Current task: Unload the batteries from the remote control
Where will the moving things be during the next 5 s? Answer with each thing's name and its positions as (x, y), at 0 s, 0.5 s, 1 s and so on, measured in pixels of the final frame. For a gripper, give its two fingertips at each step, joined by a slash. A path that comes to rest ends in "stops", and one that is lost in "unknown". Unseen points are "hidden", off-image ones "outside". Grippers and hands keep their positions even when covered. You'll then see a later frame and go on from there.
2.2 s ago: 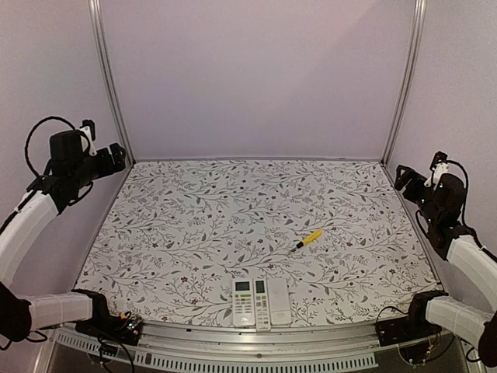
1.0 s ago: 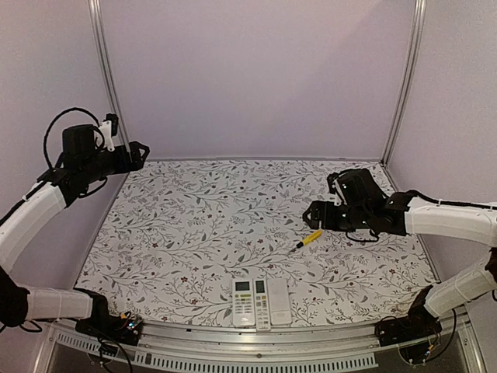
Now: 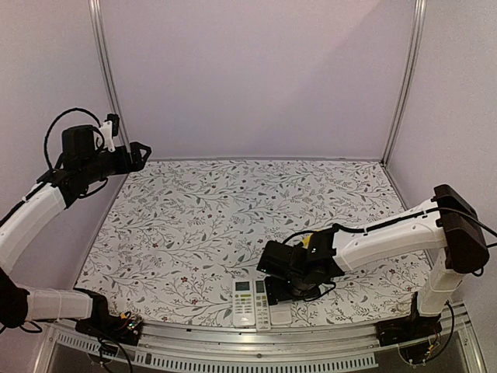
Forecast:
plain-backed white remote control: (279, 301) (279, 301) (280, 301) (284, 303) (281, 302) (282, 303) (282, 303) (280, 285) (273, 279) (265, 274) (259, 270)
white battery cover: (281, 317) (281, 317) (281, 317) (280, 318) (283, 318) (282, 319) (283, 319) (283, 300) (277, 295) (270, 291) (265, 288)
robot's left gripper: (126, 154)/(151, 150) (126, 154)/(151, 150) (126, 154)/(151, 150) (126, 154)/(151, 150) (127, 154)/(151, 150) (127, 153)/(151, 149) (127, 153)/(151, 149) (147, 161)/(169, 157) (179, 179)/(199, 180) (199, 209)/(215, 205) (218, 231)/(229, 227)
robot's right gripper: (270, 296)/(299, 292) (268, 296)/(298, 292) (269, 296)/(298, 292) (275, 294)/(303, 290) (260, 289)/(287, 285) (270, 294)/(294, 290) (271, 293)/(292, 290) (269, 274)/(288, 271) (256, 260)/(274, 256) (248, 261)/(265, 255) (244, 263)/(260, 255)

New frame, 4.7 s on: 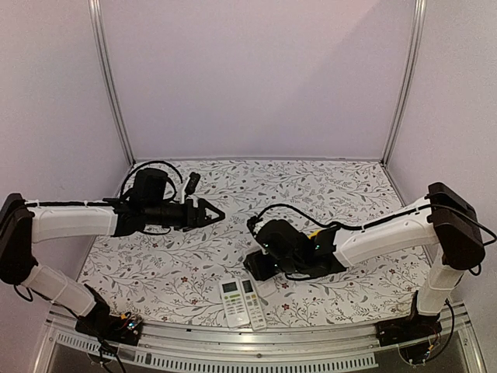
plain-backed white remote control: (262, 272) (256, 269) (255, 269) (254, 270) (253, 270) (250, 265) (235, 232) (228, 207) (230, 208) (232, 216) (233, 218)
white battery cover: (267, 289) (264, 287) (263, 287) (263, 287) (262, 286) (260, 281) (248, 247) (241, 222) (243, 225) (245, 234) (246, 236)
robot's left gripper: (210, 221)/(224, 216) (227, 241)/(236, 236) (240, 249)/(247, 246) (243, 255)/(248, 253) (245, 254)/(247, 253) (240, 246)/(242, 245) (224, 218)/(226, 217) (213, 185)/(213, 184) (216, 194)/(215, 194) (221, 201)/(220, 201) (221, 201)/(220, 201)
robot's right gripper: (245, 264)/(262, 256) (242, 262)/(258, 253) (241, 263)/(257, 253) (238, 264)/(253, 254) (237, 265)/(261, 251) (245, 257)/(275, 244) (260, 237)/(288, 232) (280, 217)/(302, 219) (262, 222)/(278, 220) (249, 231)/(260, 229) (248, 232)/(254, 232)

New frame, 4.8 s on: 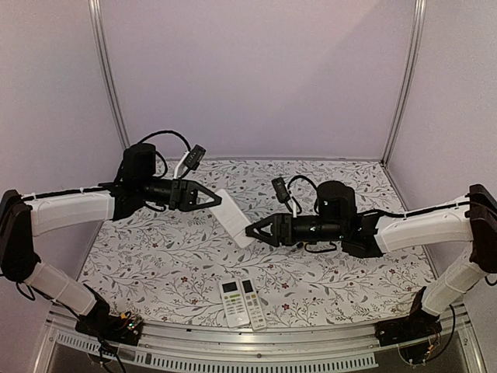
plain-backed white remote control: (233, 218) (234, 217) (234, 217) (234, 217) (234, 217) (233, 217) (233, 223) (236, 232) (237, 235) (240, 238) (246, 241)
white battery cover: (245, 237) (246, 236) (247, 235) (247, 236) (251, 242) (263, 260) (272, 274) stops
robot's left gripper: (221, 201)/(220, 201) (221, 201)/(220, 201) (221, 201)/(221, 201) (221, 200)/(221, 201) (221, 201)/(221, 201) (220, 201)/(220, 201) (222, 206)/(223, 206) (227, 217)/(228, 217) (229, 219)/(230, 219) (229, 221)/(230, 220) (222, 209)/(229, 209)
robot's right gripper: (247, 231)/(255, 230) (250, 235)/(255, 235) (255, 237)/(259, 238) (257, 236)/(260, 236) (260, 240)/(262, 240) (262, 239)/(266, 240) (259, 231)/(274, 229) (231, 243)/(258, 231) (224, 246)/(250, 232) (227, 244)/(247, 234) (237, 249)/(254, 240)

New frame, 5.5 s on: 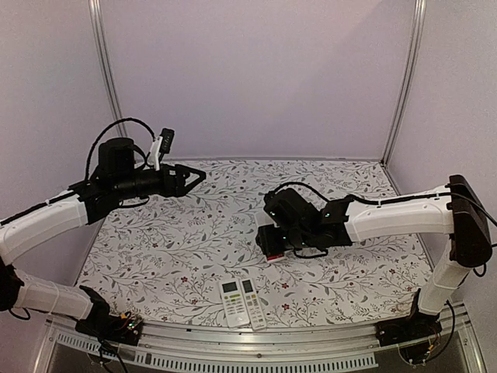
plain-backed white remote control: (269, 238) (271, 236) (263, 240) (259, 243) (262, 247) stops
robot's left gripper: (189, 173)/(205, 175) (179, 176)/(197, 176) (179, 177)/(197, 178) (179, 178)/(198, 179) (179, 178)/(198, 179) (179, 178)/(198, 179) (178, 178)/(197, 178) (173, 172)/(192, 173) stops
robot's right gripper: (258, 240)/(277, 236) (261, 237)/(279, 235) (251, 241)/(268, 239) (250, 245)/(267, 243) (252, 250)/(269, 248) (250, 253)/(271, 251) (257, 252)/(284, 249) (294, 236)/(321, 238) (306, 236)/(330, 239) (303, 234)/(323, 236) (302, 232)/(317, 234)

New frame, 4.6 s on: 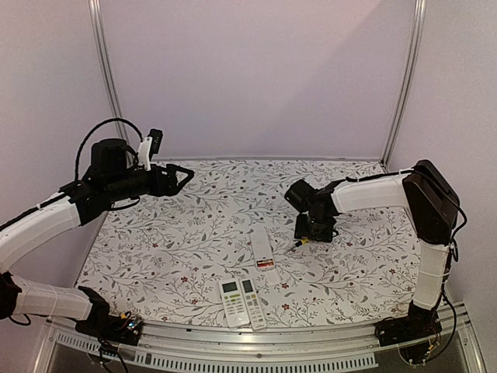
yellow-handled screwdriver: (304, 241) (300, 231) (295, 222) (290, 212) (287, 201) (283, 190) (282, 187) (283, 191) (273, 195) (271, 204) (271, 214)
robot's left gripper: (173, 173)/(192, 174) (174, 173)/(193, 174) (174, 173)/(193, 174) (216, 199)/(233, 197) (265, 210)/(277, 209) (278, 210)/(285, 209) (283, 214)/(287, 215) (283, 220)/(283, 220) (262, 221)/(262, 221) (255, 239)/(255, 239) (253, 243)/(253, 243)
robot's right gripper: (303, 234)/(322, 236) (303, 231)/(315, 233) (301, 228)/(305, 229) (288, 202)/(291, 203) (277, 172)/(280, 173) (278, 169)/(281, 170) (281, 170)/(284, 172) (279, 173)/(289, 179) (299, 168)/(320, 174) (291, 195)/(300, 191) (273, 212)/(276, 208)

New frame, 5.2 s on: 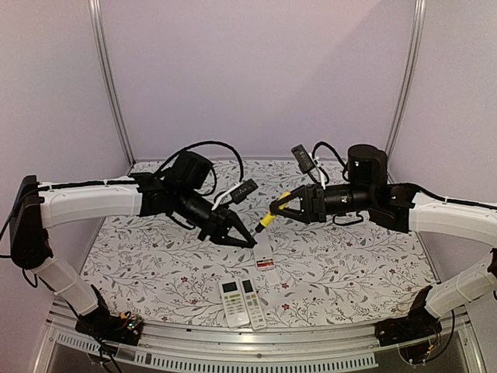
yellow-handled screwdriver: (270, 215) (279, 211) (286, 225) (284, 237) (288, 240) (298, 235) (302, 235) (303, 234) (306, 233) (311, 231) (317, 229)
robot's left gripper: (253, 244)/(253, 244) (250, 227)/(252, 238) (224, 192)/(238, 196) (233, 204)/(251, 207) (246, 208)/(263, 213) (252, 217)/(271, 226) (247, 220)/(266, 233) (236, 232)/(254, 245) (250, 232)/(265, 249) (248, 248)/(262, 268) (251, 253)/(259, 266)
robot's right gripper: (271, 209)/(272, 207) (277, 204)/(279, 203) (292, 209)/(296, 209) (287, 227)/(291, 227) (289, 231)/(294, 232) (301, 227)/(306, 228) (306, 226)/(310, 227) (306, 225)/(311, 226) (311, 223)/(316, 224) (313, 221)/(318, 223) (316, 224)/(320, 226)

